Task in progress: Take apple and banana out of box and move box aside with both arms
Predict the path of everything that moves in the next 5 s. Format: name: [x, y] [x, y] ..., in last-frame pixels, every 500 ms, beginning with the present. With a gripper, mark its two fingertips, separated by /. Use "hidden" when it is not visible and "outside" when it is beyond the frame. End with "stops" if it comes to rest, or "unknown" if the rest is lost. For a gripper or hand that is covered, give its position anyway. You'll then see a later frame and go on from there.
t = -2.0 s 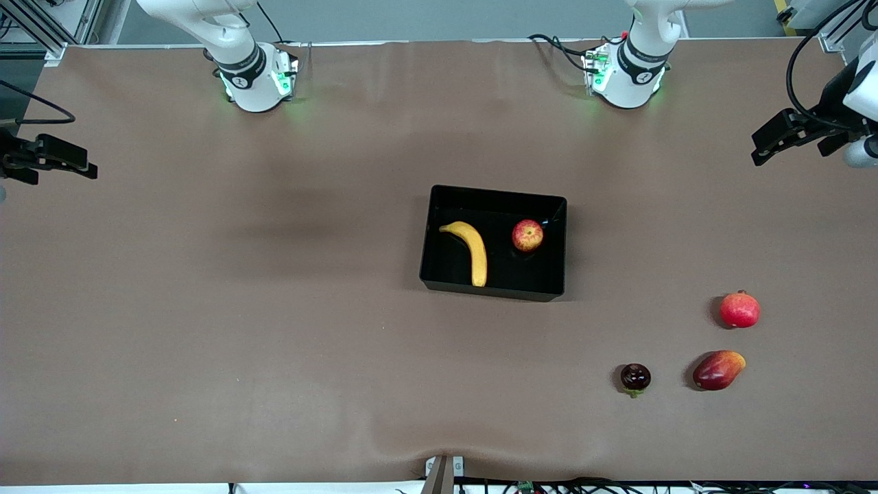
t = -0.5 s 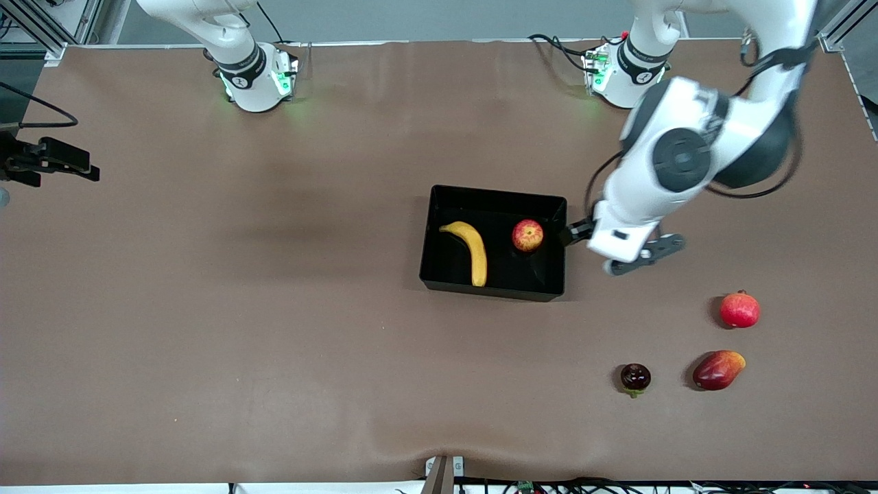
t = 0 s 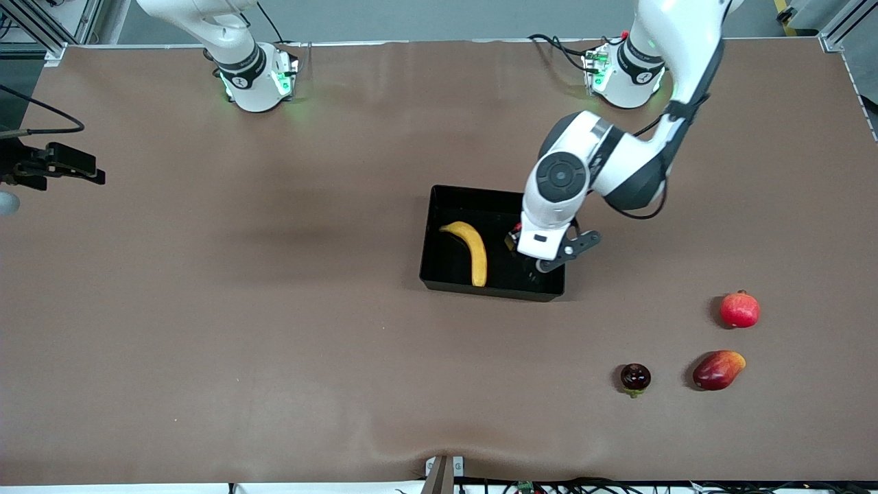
red-yellow apple: [527, 235] hidden [527, 235] [527, 235] [527, 235] [548, 243] [613, 259] [672, 277] [689, 291] hidden hidden
robot's left gripper: [519, 242]/[553, 223] [509, 242]/[541, 224] [508, 243]/[539, 226] [511, 244]/[538, 229] [512, 245]/[538, 231] [518, 250]/[547, 233] [591, 266]/[625, 253] [664, 279]/[699, 269] [671, 306]/[705, 300] [668, 320]/[702, 317] [657, 326]/[697, 323]

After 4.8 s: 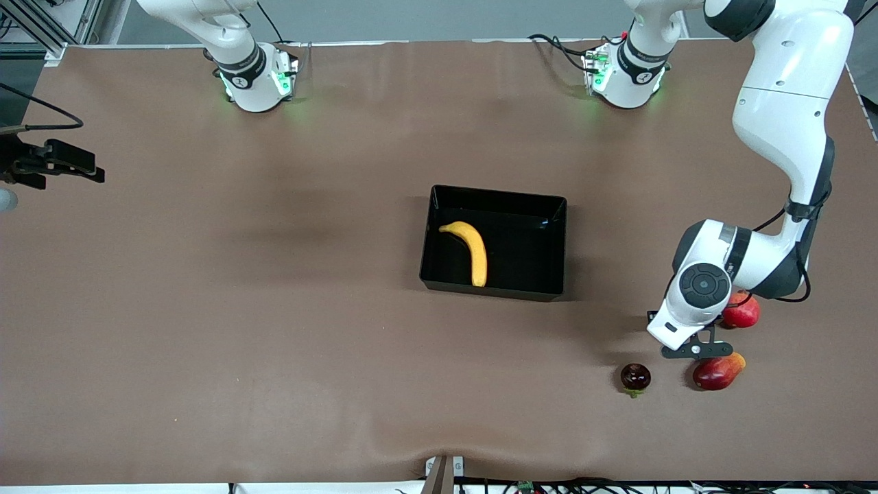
yellow banana: [469, 251] [469, 251] [469, 251] [469, 251] [469, 251] [468, 251] [467, 250] [466, 257] [486, 260] [558, 262] [618, 264]
robot's left gripper: [663, 324]/[696, 322] [652, 328]/[695, 326] [600, 296]/[643, 291] [493, 253]/[534, 248] [453, 238]/[490, 238] [452, 241]/[487, 240] [462, 242]/[480, 242] [462, 247]/[477, 247] [473, 251]/[491, 250] [556, 256]/[576, 257] [627, 258]/[646, 261]

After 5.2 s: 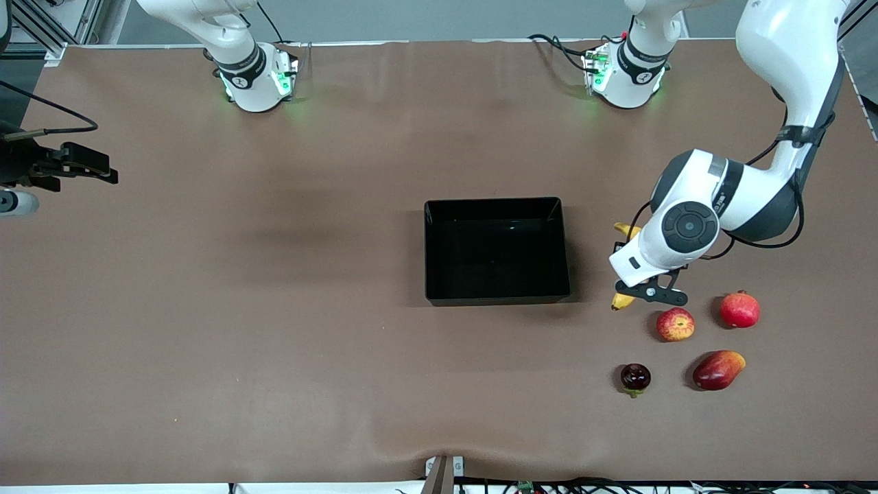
robot's left gripper: [633, 260]/[651, 264] [642, 265]/[658, 270] [638, 273]/[653, 279] [640, 278]/[670, 291] [668, 279]/[715, 290] [708, 273]/[763, 281] [739, 256]/[799, 261] [752, 211]/[815, 211] [755, 172]/[816, 171] [735, 171]/[794, 169] [733, 182]/[791, 180]
robot's right gripper: [61, 185]/[115, 178] [61, 185]/[115, 178] [61, 185]/[115, 178] [61, 185]/[115, 178] [61, 185]/[115, 178] [62, 185]/[115, 178] [84, 188]/[138, 177] [156, 199]/[205, 180] [229, 202]/[277, 181] [319, 193]/[367, 177] [375, 193]/[419, 177]

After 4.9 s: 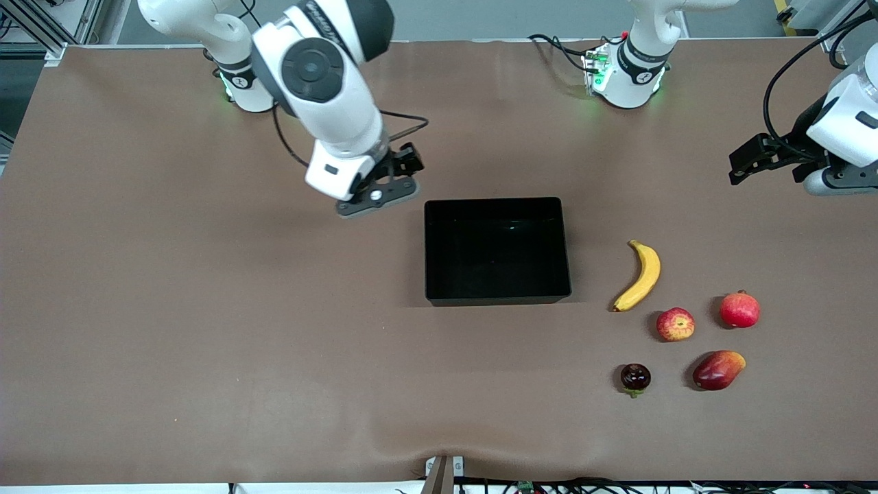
black box: [497, 251] [497, 251] [497, 251] [497, 251] [497, 251] [497, 251] [497, 251] [497, 251] [496, 251] [493, 245] [463, 255]
robot's left gripper: [734, 181]/[792, 178] [729, 193]/[786, 190] [727, 199]/[784, 197] [718, 199]/[776, 198] [701, 196]/[759, 198] [694, 198]/[752, 200] [683, 198]/[739, 201] [684, 199]/[740, 202] [685, 199]/[741, 202] [703, 204]/[759, 205] [705, 207]/[760, 207]
robot's right gripper: [366, 194]/[410, 178] [393, 205]/[436, 190] [403, 221]/[444, 207] [415, 233]/[454, 221] [422, 238]/[462, 225] [411, 255]/[449, 245] [408, 261]/[446, 252] [406, 263]/[443, 255] [415, 260]/[438, 254] [424, 249]/[427, 248] [402, 245]/[404, 245]

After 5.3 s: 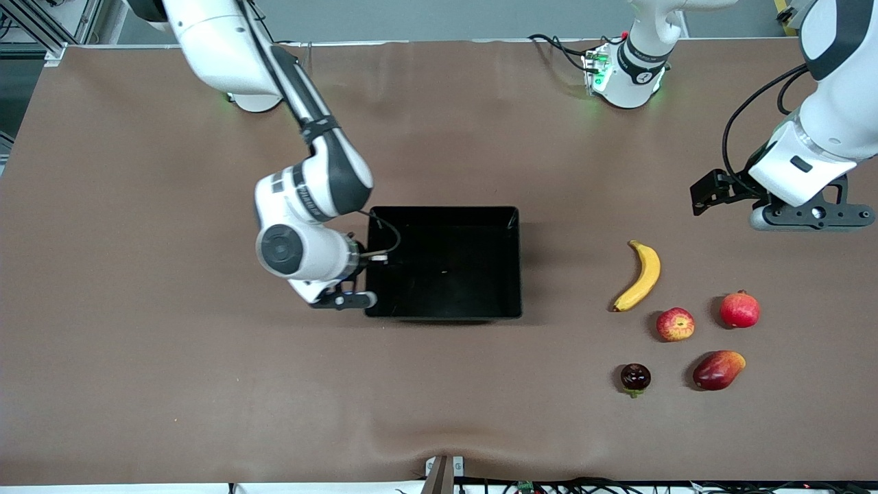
black box: [443, 262] [385, 263] [327, 264] [282, 261] [257, 254] [239, 256] [236, 261] stops
robot's left gripper: [697, 211]/[752, 212] [695, 213]/[750, 214] [692, 215]/[747, 217] [692, 215]/[747, 217] [692, 215]/[747, 217] [691, 215]/[747, 217] [691, 215]/[746, 217] [680, 215]/[734, 214] stops
robot's right gripper: [373, 261]/[375, 261] [326, 274]/[328, 274] [264, 275]/[266, 275] [210, 257]/[212, 257] [191, 251]/[193, 251] [173, 255]/[175, 255] [173, 256]/[175, 256] [170, 259]/[173, 259] [160, 264]/[177, 264] [124, 279]/[160, 278] [68, 274]/[111, 270]

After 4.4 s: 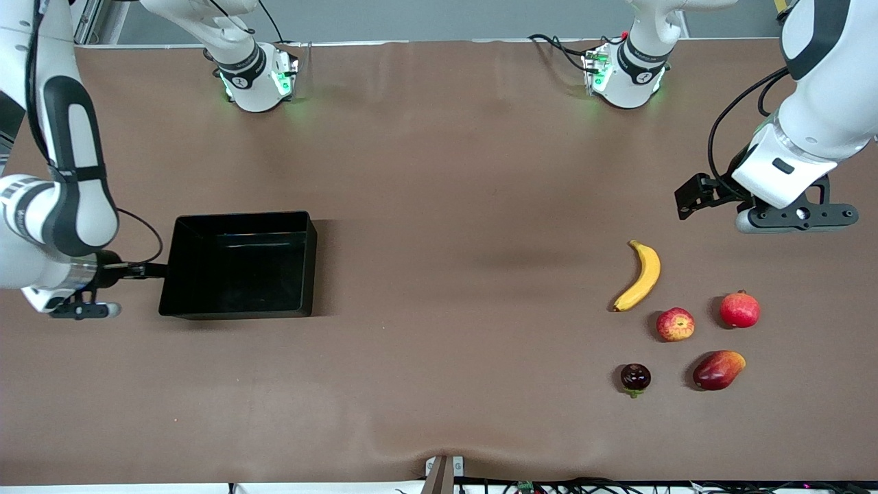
robot's left gripper: [682, 215]/[737, 214] [684, 216]/[739, 214] [686, 213]/[741, 211] [689, 209]/[744, 207] [692, 209]/[747, 207] [697, 209]/[752, 207] [703, 207]/[759, 204] [706, 203]/[763, 200] [722, 203]/[778, 197] [745, 184]/[802, 176] [745, 180]/[803, 172]
robot's right gripper: [133, 275]/[168, 274] [79, 278]/[121, 275] [32, 257]/[83, 252] [14, 234]/[70, 229] [2, 213]/[61, 208] [2, 205]/[61, 200] [23, 201]/[78, 194] stops

